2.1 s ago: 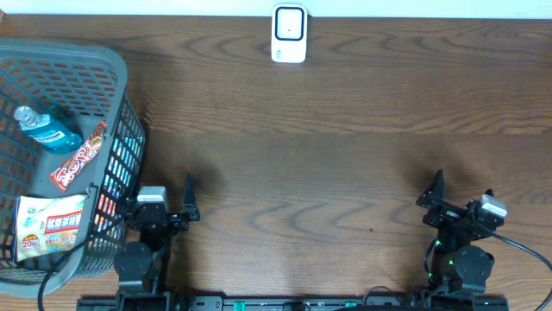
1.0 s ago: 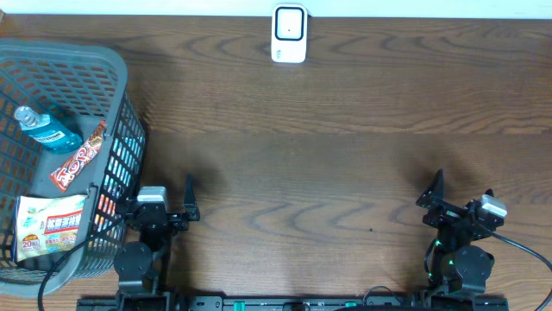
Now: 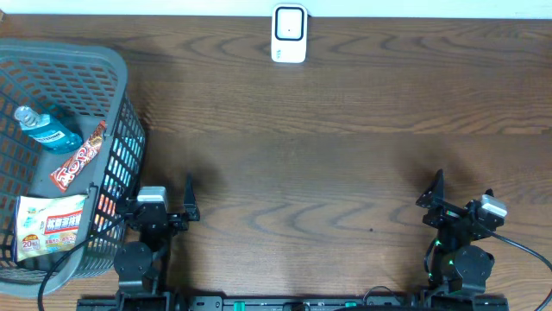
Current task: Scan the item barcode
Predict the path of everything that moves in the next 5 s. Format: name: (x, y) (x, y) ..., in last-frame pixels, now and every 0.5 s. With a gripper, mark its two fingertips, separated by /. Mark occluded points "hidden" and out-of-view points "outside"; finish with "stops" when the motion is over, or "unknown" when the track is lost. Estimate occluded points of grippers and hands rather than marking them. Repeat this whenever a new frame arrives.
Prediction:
robot's left gripper: (142, 177)/(188, 177) (142, 177)/(188, 177) (154, 173)/(199, 177) (148, 156)/(189, 159) (146, 126)/(188, 120) (155, 114)/(198, 116) (84, 107)/(117, 71) (14, 136)/(23, 84) (22, 144)/(22, 97) (33, 143)/(32, 99) (33, 142)/(33, 127)

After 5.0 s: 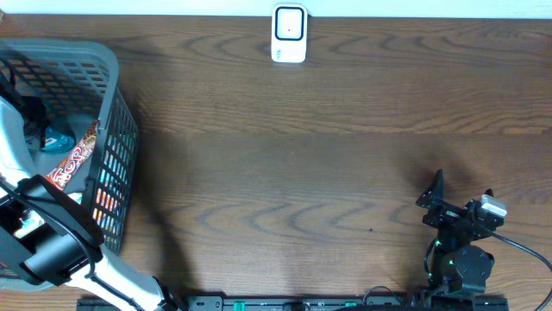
blue mouthwash bottle: (47, 134) (47, 140) (103, 119) (160, 98) (227, 121) (294, 144) (308, 146) stops
robot's left gripper: (33, 142)/(33, 127) (33, 149)/(34, 134) (1, 115)/(1, 96) (141, 108)/(151, 92) (276, 124)/(291, 120) (302, 139)/(316, 145) (301, 135)/(314, 142) (302, 138)/(314, 145) (288, 132)/(325, 152) (172, 82)/(228, 79) (9, 192)/(33, 138)

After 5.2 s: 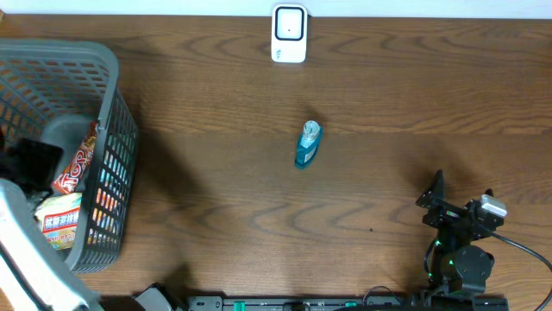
small orange tissue pack: (104, 201) (104, 201) (104, 203) (83, 182) (57, 154) (66, 147) (160, 145) (214, 149) (244, 155) (254, 158) (254, 160)
robot's left gripper: (35, 213)/(54, 164) (83, 219)/(103, 178) (87, 214)/(103, 183) (99, 206)/(100, 204) (51, 168)/(52, 166) (66, 163)/(67, 161) (157, 157)/(159, 156) (206, 158)/(208, 157) (237, 159)/(238, 157) (250, 169)/(260, 156) (217, 154)/(248, 125)

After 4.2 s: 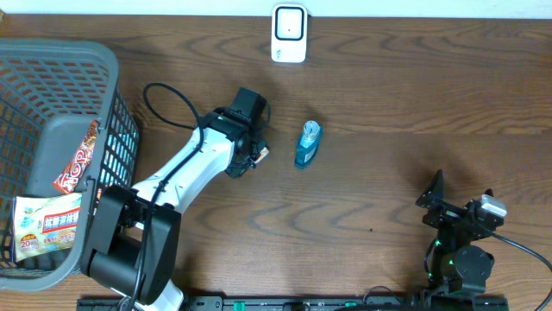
cream wipes bag with blue edges: (60, 224) (60, 224) (60, 224) (60, 224) (60, 224) (60, 224) (70, 187) (83, 138) (97, 88) (137, 108) (180, 133)
robot's left gripper: (245, 159)/(246, 158) (252, 172)/(264, 157) (172, 136)/(209, 103) (28, 194)/(42, 137) (47, 248)/(51, 201) (71, 254)/(73, 212) (74, 234)/(74, 232) (21, 180)/(21, 178) (93, 100)/(95, 99) (174, 138)/(175, 137) (183, 144)/(184, 144)

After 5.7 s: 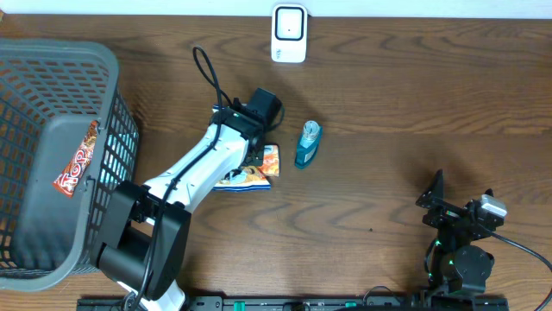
small orange tissue pack: (268, 161) (282, 160) stops
cream wipes bag with blue edges: (241, 149) (253, 149) stops
red TOP candy bar: (78, 159) (78, 159) hidden hidden (78, 159) (78, 159) (78, 159) hidden (79, 155) (65, 143) (59, 126)
robot's left gripper: (233, 154)/(235, 154) (242, 142)/(259, 142) (167, 106)/(216, 93) (21, 169)/(45, 118) (59, 176)/(56, 130) (74, 182)/(73, 141) (72, 182)/(69, 141) (85, 187)/(79, 151) (79, 168)/(79, 166) (70, 170)/(70, 168) (33, 163)/(33, 161)

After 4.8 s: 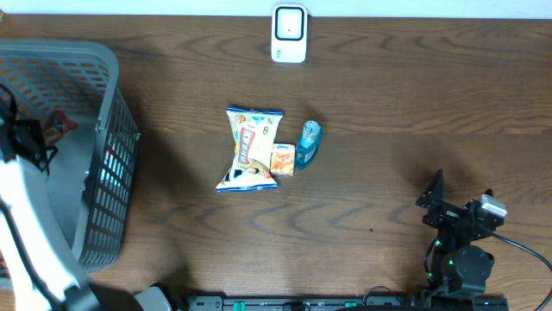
grey plastic basket: (42, 162) (42, 162) (102, 153) (103, 153) (103, 153) (103, 153) (103, 153) (103, 153) (103, 153) (103, 153) (93, 149)
red TOP candy bar: (50, 131) (73, 118) (177, 112) (137, 102) (171, 79) (307, 120) (342, 160) (333, 168) stops
light teal packet: (118, 155) (118, 155) (175, 157) (177, 154) (177, 153) (177, 153) (177, 153) (177, 153) hidden hidden hidden
robot's left gripper: (29, 154)/(28, 152) (75, 147)/(76, 145) (160, 121)/(161, 120) (113, 106)/(115, 105) (170, 77)/(172, 77) (313, 108)/(314, 109) (350, 159)/(351, 160) (333, 159)/(355, 175) (304, 119)/(309, 122) (246, 107)/(247, 107) (222, 110)/(224, 111)

